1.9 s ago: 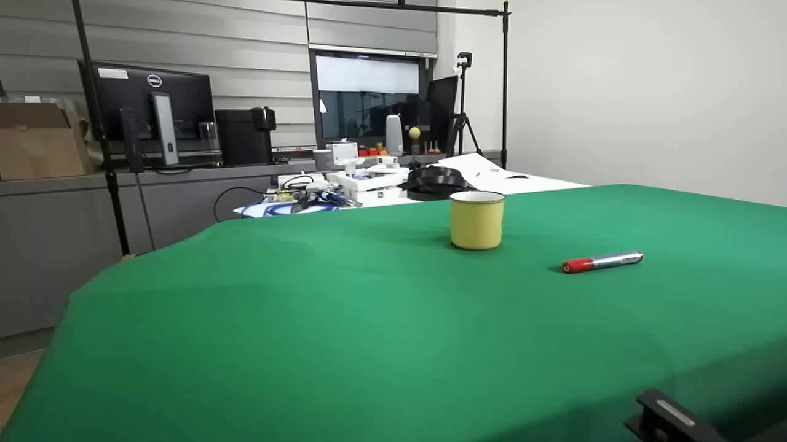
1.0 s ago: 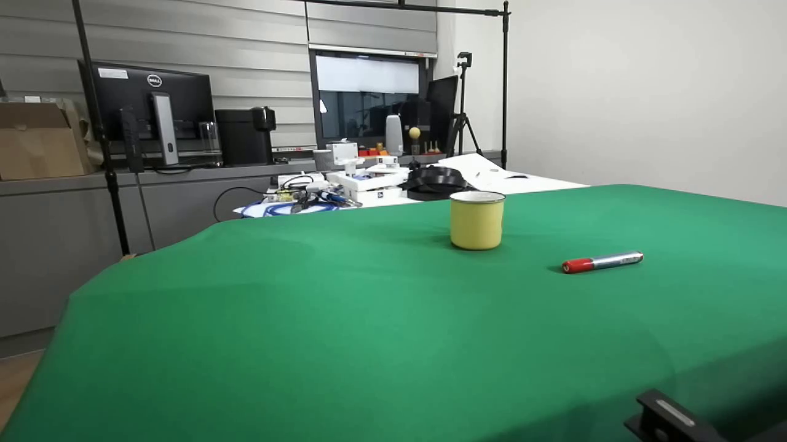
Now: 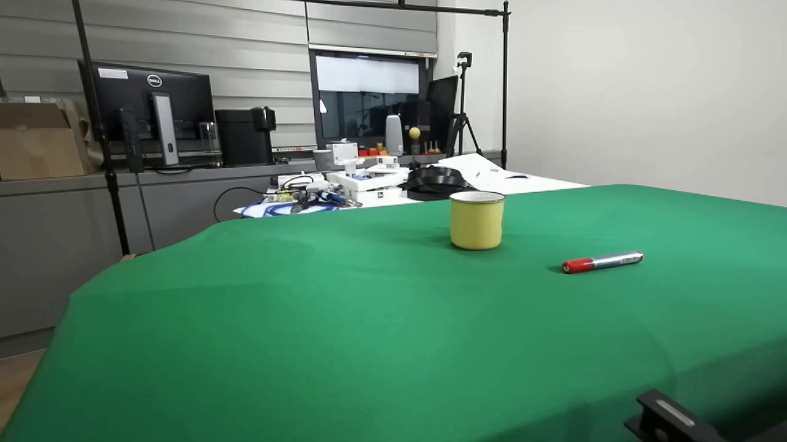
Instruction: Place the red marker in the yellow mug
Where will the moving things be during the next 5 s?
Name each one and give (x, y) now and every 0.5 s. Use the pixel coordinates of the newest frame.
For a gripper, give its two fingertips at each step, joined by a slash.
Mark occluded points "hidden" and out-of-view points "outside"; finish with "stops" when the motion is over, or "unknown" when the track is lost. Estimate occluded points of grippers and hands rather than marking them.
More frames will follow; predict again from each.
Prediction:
gripper: outside outside outside (642, 31)/(700, 13) (630, 36)/(689, 20) (595, 84)/(649, 79) (587, 118)/(642, 116) (588, 115)/(642, 114) (600, 153)/(653, 163) (602, 208)/(654, 225) (594, 243)/(645, 266)

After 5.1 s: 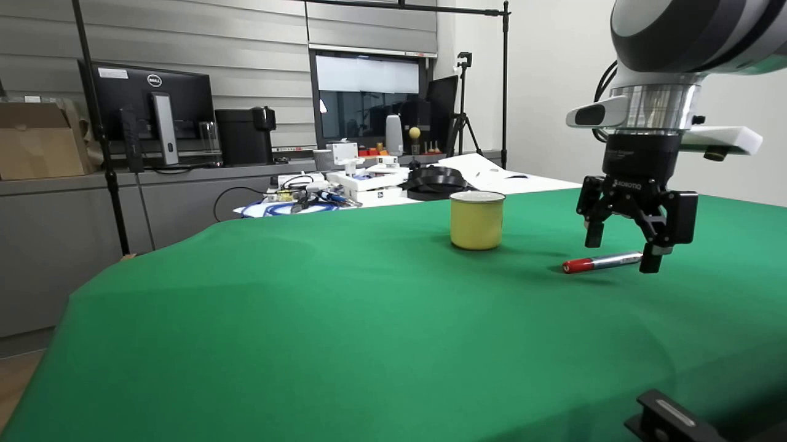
red-capped marker: (603, 262) (603, 262) (605, 262) (605, 262) (605, 262) (605, 262) (606, 260) (599, 236) (600, 203) (576, 182) (541, 174)
gripper: (593, 245)/(644, 269) (601, 260)/(642, 279) (605, 263)/(623, 272) (599, 256)/(645, 276) (592, 250)/(645, 271) (601, 260)/(627, 272) (606, 262)/(618, 267) (597, 237)/(609, 241) (600, 202)/(612, 205) (575, 179)/(586, 182) (539, 167)/(549, 170)

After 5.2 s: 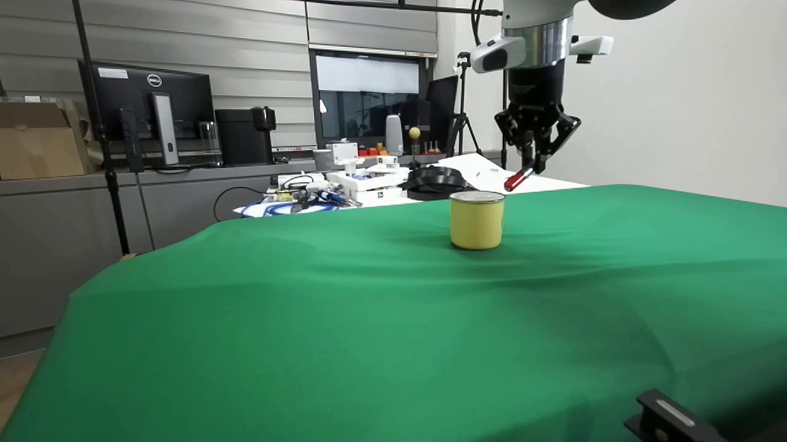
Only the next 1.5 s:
red-capped marker: (526, 172) (508, 187) (489, 201) (477, 211)
gripper: (526, 167)/(536, 170) (499, 180)/(509, 183) (484, 189)/(497, 193) (470, 171)/(504, 181)

